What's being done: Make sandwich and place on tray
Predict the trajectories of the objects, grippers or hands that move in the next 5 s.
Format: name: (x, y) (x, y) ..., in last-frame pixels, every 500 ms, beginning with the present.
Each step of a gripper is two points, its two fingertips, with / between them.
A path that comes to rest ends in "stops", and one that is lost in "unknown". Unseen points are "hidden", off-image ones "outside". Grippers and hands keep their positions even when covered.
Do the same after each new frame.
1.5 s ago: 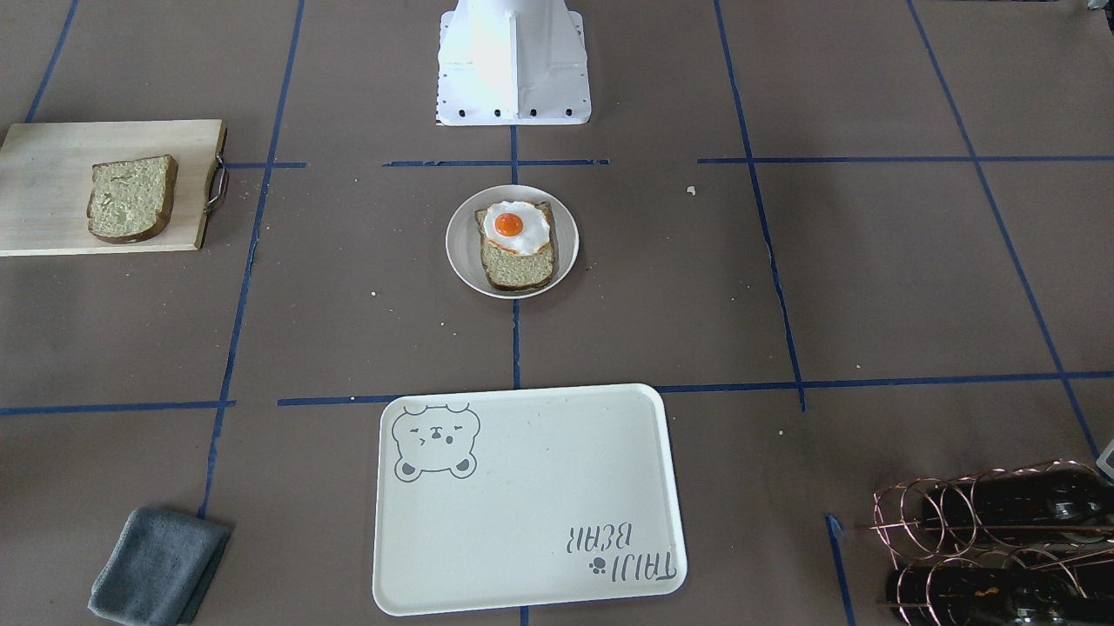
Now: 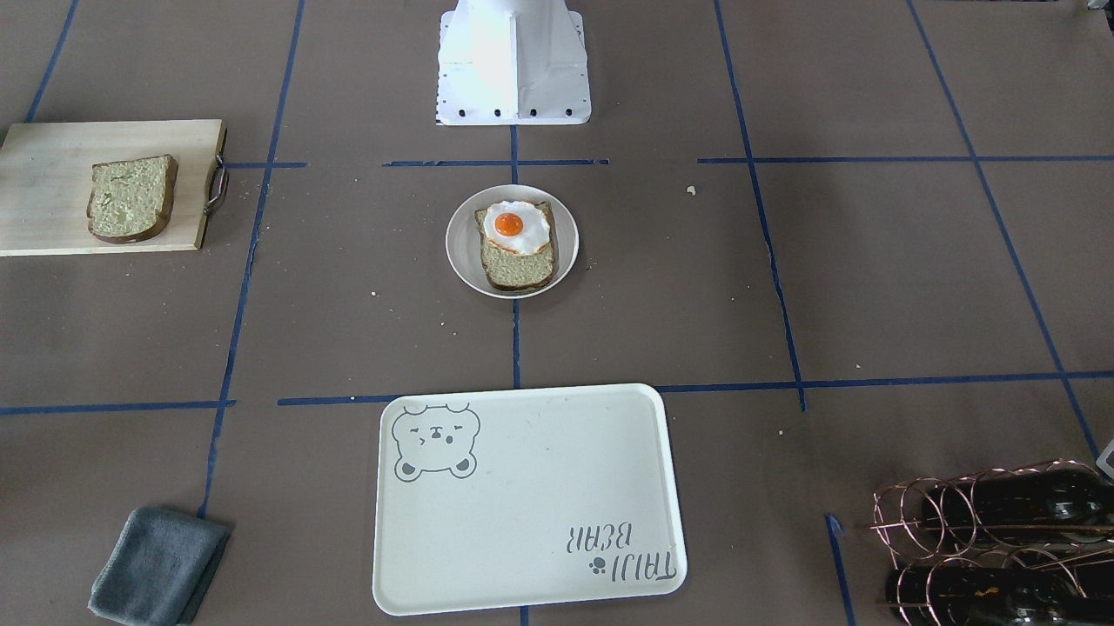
plain bread slice: (132, 198) (132, 198) (132, 198) (132, 198) (132, 198) (132, 198) (132, 198) (134, 197) (141, 190) (183, 190) (299, 202)
robot's left gripper: outside outside/(1110, 208) outside/(1104, 210) stops
robot's right gripper: outside outside (72, 203)/(15, 215) (104, 188)/(62, 196) (109, 192)/(73, 198) (107, 195)/(73, 200) (112, 197)/(79, 202) (105, 201)/(93, 202) (107, 197)/(102, 198) (109, 173)/(105, 174) (168, 192)/(165, 193)

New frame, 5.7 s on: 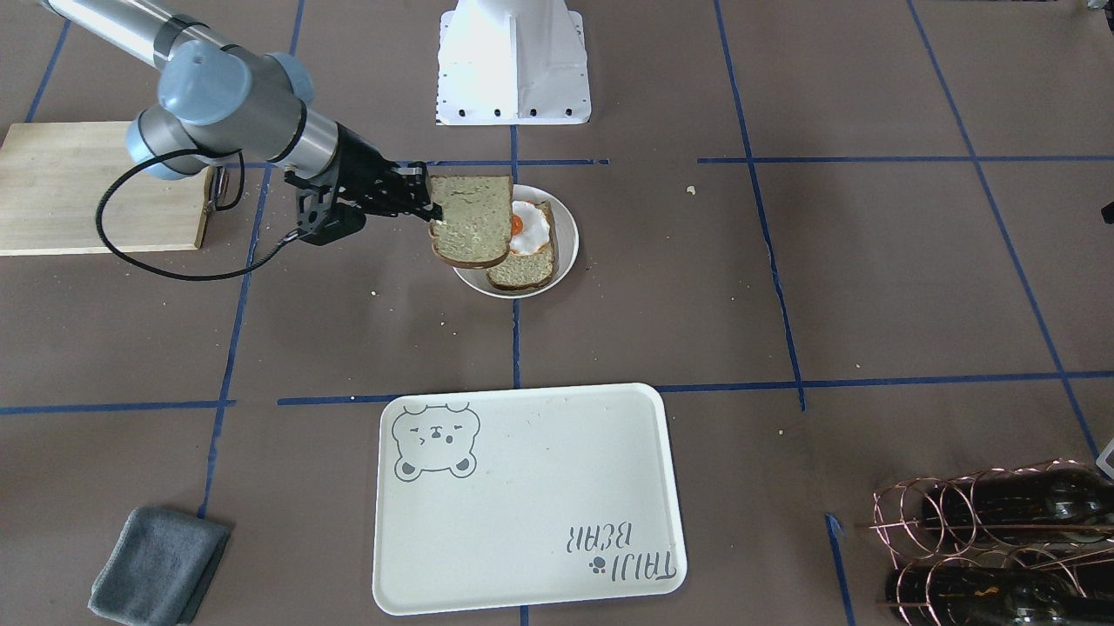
plain bread slice: (470, 219) (491, 224) (512, 228) (516, 231) (515, 233) stops
robot's left gripper: outside/(1098, 217) outside/(1098, 217) outside/(1098, 217) outside/(1097, 217) (1038, 252)/(982, 230) (777, 242)/(734, 230) (623, 228)/(587, 224) (585, 228)/(566, 227) (575, 226)/(562, 225) (568, 228)/(562, 227) (562, 230)/(558, 229)
robot's right gripper: (435, 217)/(432, 219) (489, 219)/(485, 220) (486, 224)/(482, 225) (485, 224)/(480, 226) (485, 230)/(440, 239) (363, 275)/(310, 276) (303, 284)/(250, 286) stops

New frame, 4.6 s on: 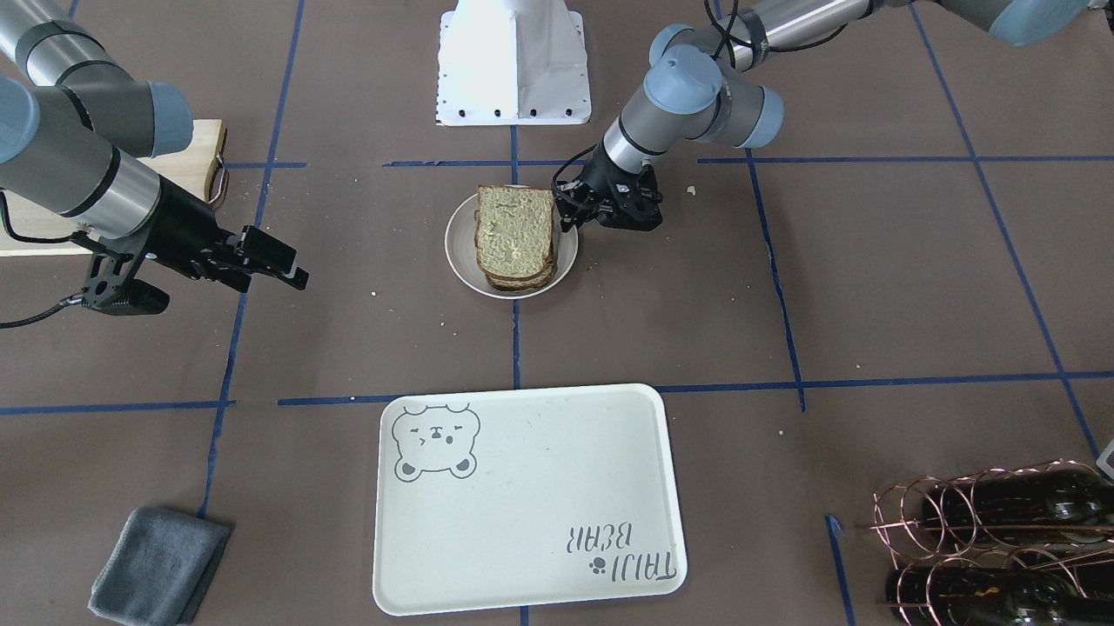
plain bread slice: (515, 233) (509, 241) (503, 250) (493, 301) (480, 398) (488, 452) (495, 483) stops
round white plate: (512, 242) (506, 249) (501, 257) (492, 308) (479, 406) (488, 462) (496, 490) stops
bread slice with egg topping: (517, 247) (511, 254) (506, 262) (498, 312) (486, 408) (494, 463) (500, 491) stops
robot's left gripper: (566, 228)/(561, 227) (561, 229)/(558, 229) (551, 223)/(548, 223) (539, 244)/(537, 245) (512, 344)/(511, 346) (525, 412)/(524, 414) (529, 422)/(527, 425) (535, 409)/(520, 426) (595, 333)/(579, 344) (757, 260)/(736, 260) (1021, 241)/(993, 233)
robot's right gripper: (304, 284)/(251, 287) (304, 284)/(251, 287) (304, 284)/(251, 286) (303, 282)/(251, 285) (303, 281)/(251, 285) (304, 281)/(251, 284) (303, 279)/(250, 283) (302, 276)/(249, 280) (276, 280)/(224, 282) (120, 290)/(65, 296) outside

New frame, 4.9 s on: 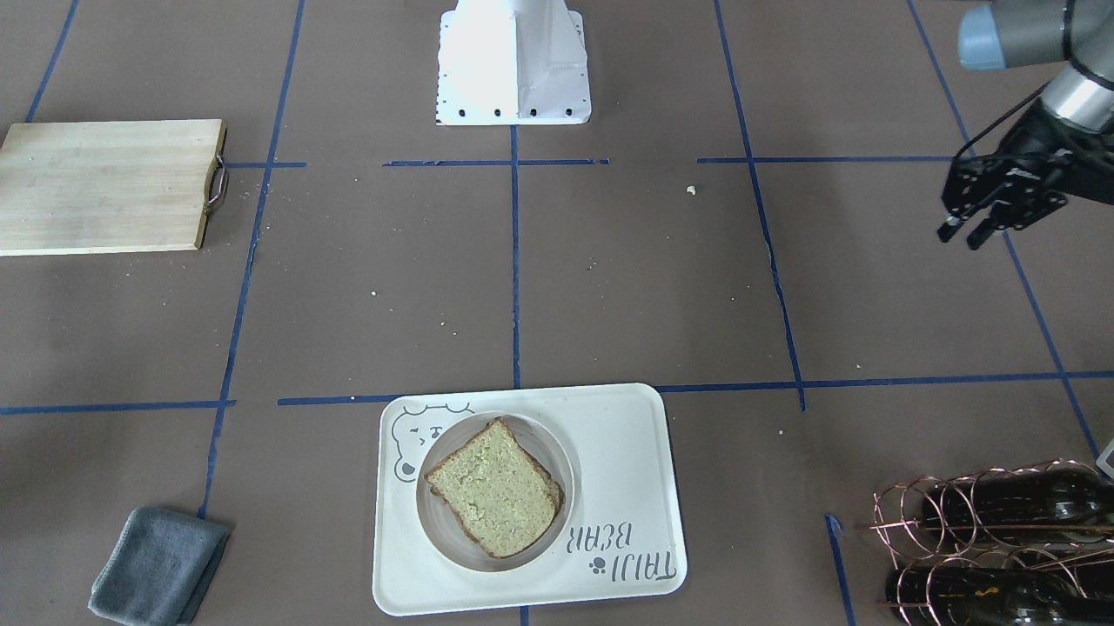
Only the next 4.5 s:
robot's left gripper: (969, 244)/(942, 237) outside outside outside outside outside outside outside outside outside

